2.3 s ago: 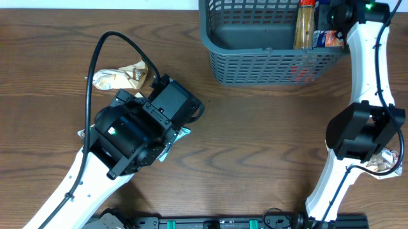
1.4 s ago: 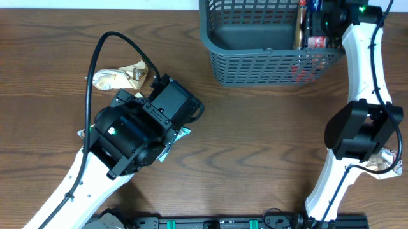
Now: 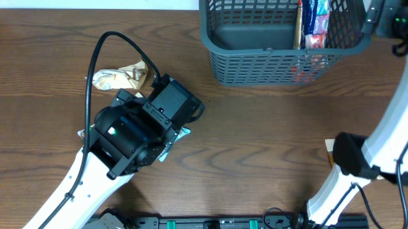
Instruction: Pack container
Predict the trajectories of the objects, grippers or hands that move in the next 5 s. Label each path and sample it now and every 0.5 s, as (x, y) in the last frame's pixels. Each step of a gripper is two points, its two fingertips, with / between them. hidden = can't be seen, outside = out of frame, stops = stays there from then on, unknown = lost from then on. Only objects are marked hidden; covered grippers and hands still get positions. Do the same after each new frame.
beige pouch with brown label: (362, 162) (362, 162) (362, 162) (362, 162) (362, 162) (362, 162) (362, 162) (362, 162) (361, 157) (385, 107) (385, 45)
robot's right gripper: (384, 16)/outside outside outside (379, 131)/(393, 165) (398, 145)/(403, 180) (375, 145)/(379, 177) (367, 143)/(372, 174) (361, 148)/(366, 177) (362, 160)/(362, 161) (387, 119)/(388, 120) outside

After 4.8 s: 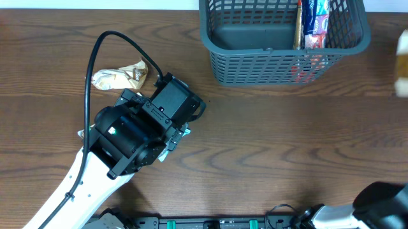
multicoloured tissue multipack: (316, 31) (316, 31) (316, 31) (311, 29) (303, 27) (276, 35) (268, 40) stops
beige pouch with brown label: (407, 65) (361, 22) (331, 16) (319, 33) (310, 37) (278, 39) (241, 50) stops
robot's left gripper: (135, 102)/(171, 122) (134, 102)/(171, 123) (132, 105)/(169, 125) (132, 105)/(169, 125) (132, 105)/(169, 125) (132, 105)/(169, 125) (144, 105)/(181, 125) (53, 84)/(91, 60) (70, 77)/(91, 43) (101, 89)/(108, 57) (109, 90)/(114, 61)
robot's right gripper: outside outside outside (332, 14)/(346, 16) (319, 13)/(347, 17) outside outside outside outside outside outside

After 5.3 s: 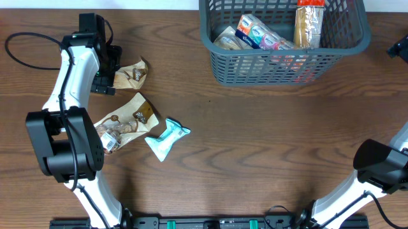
crumpled beige pouch with brown label: (120, 77) (120, 77) (120, 77) (121, 78) (121, 81) (123, 85) (135, 88) (180, 71) (221, 53) (247, 30) (248, 35)
robot's left gripper: (110, 87)/(115, 58) (108, 93)/(114, 66) (107, 94)/(115, 68) (108, 98)/(116, 73) (113, 97)/(121, 71) (118, 88)/(118, 88) (125, 83)/(126, 83) (166, 38)/(166, 38) (221, 23)/(222, 23) (245, 5)/(246, 5) (247, 15)/(248, 15)

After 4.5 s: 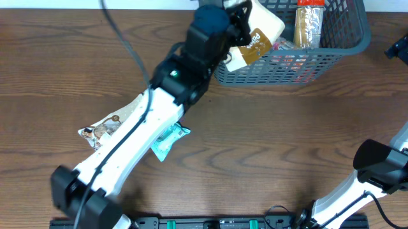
crumpled beige pouch with brown label: (247, 30) (248, 35) (247, 37) (244, 36) (243, 34) (246, 32) (256, 34) (250, 46) (244, 52) stops
robot's left gripper: (245, 5)/(246, 5) (247, 15)/(248, 15) (242, 17)/(243, 17) (238, 15)/(239, 15) (234, 14)/(235, 14) (237, 8)/(238, 8) (255, 14)/(256, 14) (244, 19)/(254, 17) (241, 20)/(257, 19) outside (158, 52)/(202, 57)

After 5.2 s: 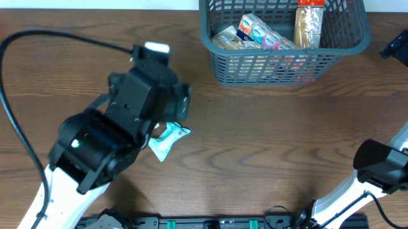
robot's left gripper: (138, 79)/(182, 87) (136, 120)/(173, 129) (159, 137)/(190, 146) (163, 150)/(190, 161) (159, 145)/(186, 157) (164, 129)/(190, 144) (159, 134)/(184, 148) (171, 139)/(172, 140) (183, 56)/(184, 57) (235, 11)/(237, 11) (259, 22)/(260, 22)
robot's right gripper: (391, 59)/outside (390, 58)/outside (390, 58)/outside (389, 58)/outside (388, 57)/outside (388, 57)/outside (388, 56)/outside (388, 56)/outside (389, 54)/outside (396, 58)/outside outside

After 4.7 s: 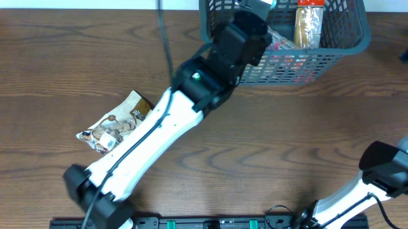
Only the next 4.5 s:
multicoloured tissue multipack: (269, 39) (269, 39) (269, 39) (268, 42) (268, 46) stops
crumpled beige pouch with brown label: (244, 52) (244, 52) (244, 52) (244, 57) (243, 62) stops
small teal packet: (261, 4) hidden hidden hidden (240, 16) (237, 36) (228, 41) (224, 42) stops
robot's left gripper: (253, 19)/(254, 20) (257, 9)/(258, 10) outside (242, 8)/(244, 8) (237, 35)/(238, 35) (225, 30)/(248, 38) (223, 17)/(247, 26) outside/(246, 8) outside/(224, 12) (105, 68)/(147, 70)

